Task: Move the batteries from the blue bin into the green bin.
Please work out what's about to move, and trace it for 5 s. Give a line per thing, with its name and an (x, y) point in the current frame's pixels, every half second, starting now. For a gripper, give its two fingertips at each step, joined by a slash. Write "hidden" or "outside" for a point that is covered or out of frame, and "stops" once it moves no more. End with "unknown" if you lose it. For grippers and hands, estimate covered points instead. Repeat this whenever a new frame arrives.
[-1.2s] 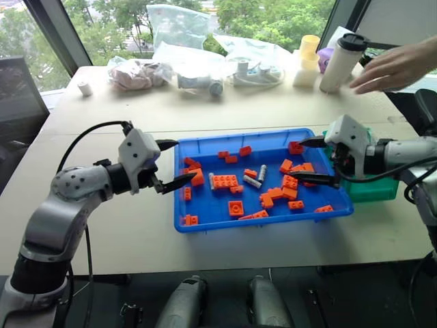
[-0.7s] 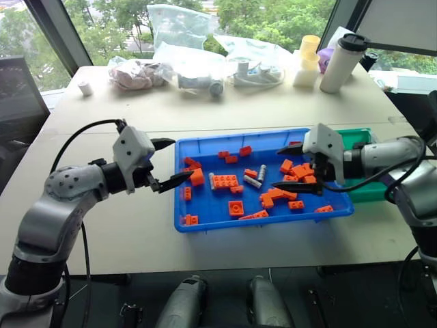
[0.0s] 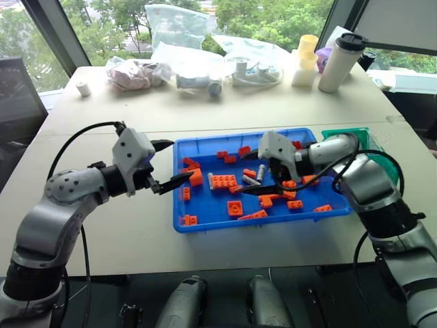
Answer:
grey battery: (210, 181) (208, 181) (204, 182) (200, 182) (199, 182) (199, 182) (199, 182) (259, 168) (335, 150) (348, 158) hidden
large orange toy brick: (224, 181) (222, 182) (234, 160) (256, 158) hidden hidden hidden hidden (266, 160) stops
left gripper: (174, 142)/(194, 172) (172, 146)/(193, 175) (173, 147)/(193, 177) (175, 146)/(195, 176) (172, 144)/(192, 174) (167, 141)/(187, 171) (162, 139)/(182, 169) (181, 137)/(199, 168) (204, 134)/(219, 168) (214, 133)/(227, 168) (207, 132)/(221, 166)
right gripper: (240, 159)/(237, 190) (221, 169)/(219, 194) (236, 153)/(236, 168) (264, 141)/(257, 164) (249, 149)/(242, 173) (224, 160)/(219, 184) (198, 172)/(195, 194) (259, 161)/(252, 177) (336, 146)/(322, 158) (363, 131)/(339, 148) (288, 156)/(276, 179)

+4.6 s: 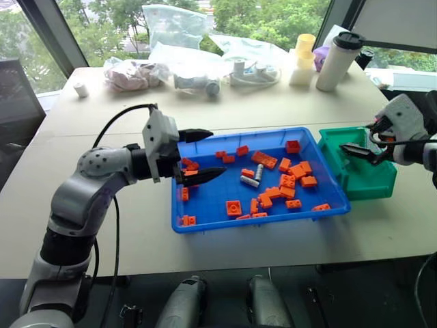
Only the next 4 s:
grey battery: (250, 181) (253, 182) (252, 182) (259, 157) (318, 154) hidden hidden hidden hidden
grey battery: (259, 173) (262, 174) hidden (278, 176) (273, 175) (273, 176) (275, 176) (270, 176) (280, 163)
left gripper: (214, 133)/(227, 168) (205, 132)/(220, 166) (202, 133)/(218, 167) (200, 132)/(217, 166) (203, 131)/(219, 165) (205, 131)/(221, 164) (203, 133)/(220, 167) stops
right gripper: (365, 127)/(339, 146) (268, 163)/(260, 188) (256, 173)/(249, 193) (260, 154)/(255, 164) (330, 136)/(316, 151) (329, 147)/(311, 168) (281, 163)/(266, 183) (272, 169)/(263, 180) (281, 160)/(276, 165)

